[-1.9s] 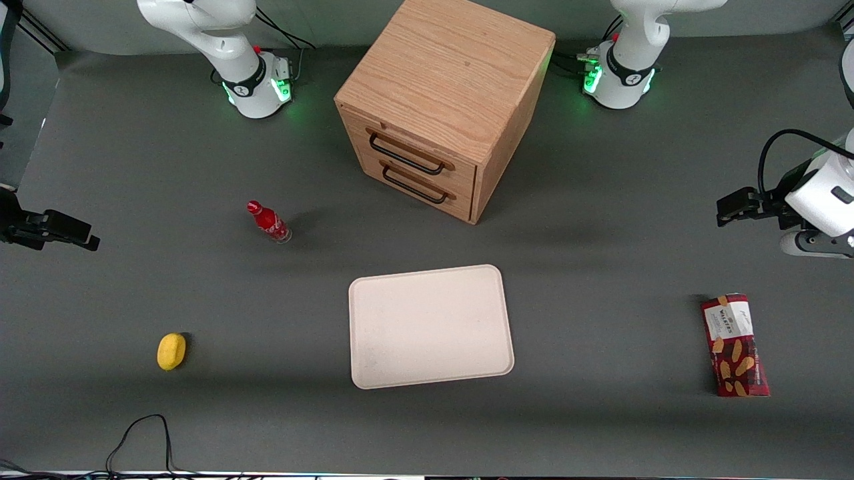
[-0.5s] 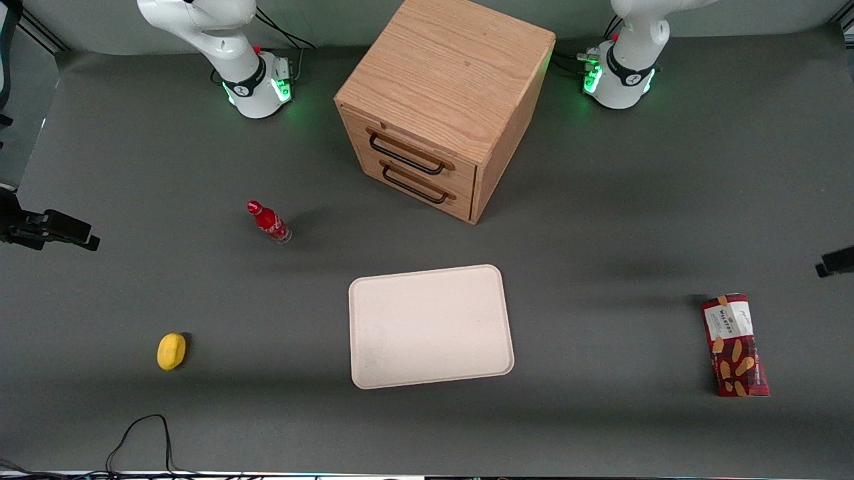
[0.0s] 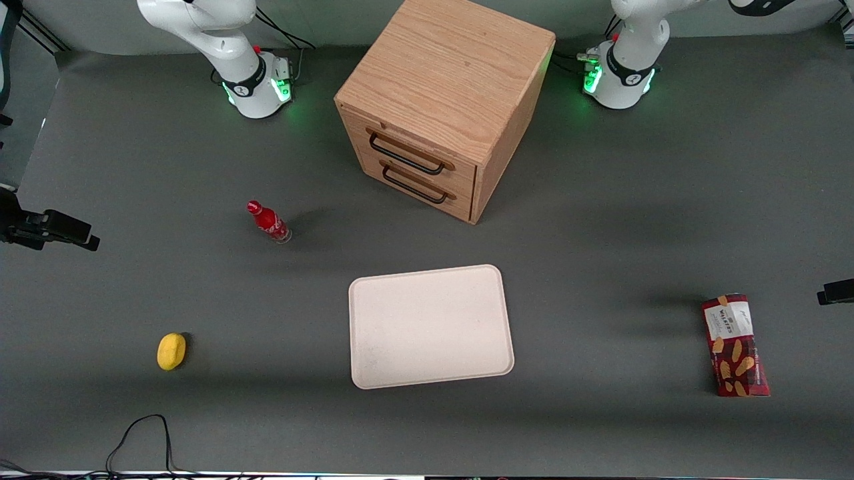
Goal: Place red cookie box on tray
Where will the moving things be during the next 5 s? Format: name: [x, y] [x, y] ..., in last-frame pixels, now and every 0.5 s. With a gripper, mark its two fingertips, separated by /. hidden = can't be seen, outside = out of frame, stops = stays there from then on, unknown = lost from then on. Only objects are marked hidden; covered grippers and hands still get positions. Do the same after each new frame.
red cookie box: [735, 345] [735, 345] [735, 345] [735, 345] [737, 345] [744, 342] [751, 339] [835, 279] [838, 238] [664, 232] [591, 253]
gripper: [820, 299]/outside [774, 324]/[824, 328] [731, 346]/[774, 350] [727, 353]/[769, 358] [720, 346]/[760, 351] [736, 346]/[744, 347] [754, 341]/[756, 341] outside outside [663, 233]/[665, 233] [522, 231]/[523, 231]

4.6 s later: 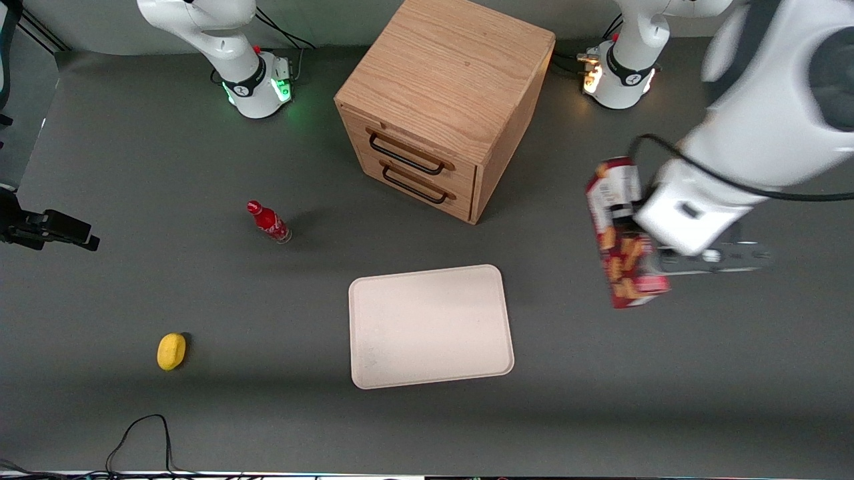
red cookie box: [627, 232] [583, 258] [540, 283] [498, 308] [495, 310] stops
gripper: [629, 233]/[631, 233] [518, 236]/[519, 236] [500, 295]/[502, 295] [497, 309]/[498, 309] [491, 312]/[492, 312] [482, 313]/[502, 311] [488, 269]/[533, 264] [594, 212]/[652, 203] [706, 215]/[764, 209] [713, 228]/[768, 224] [721, 230]/[776, 226]

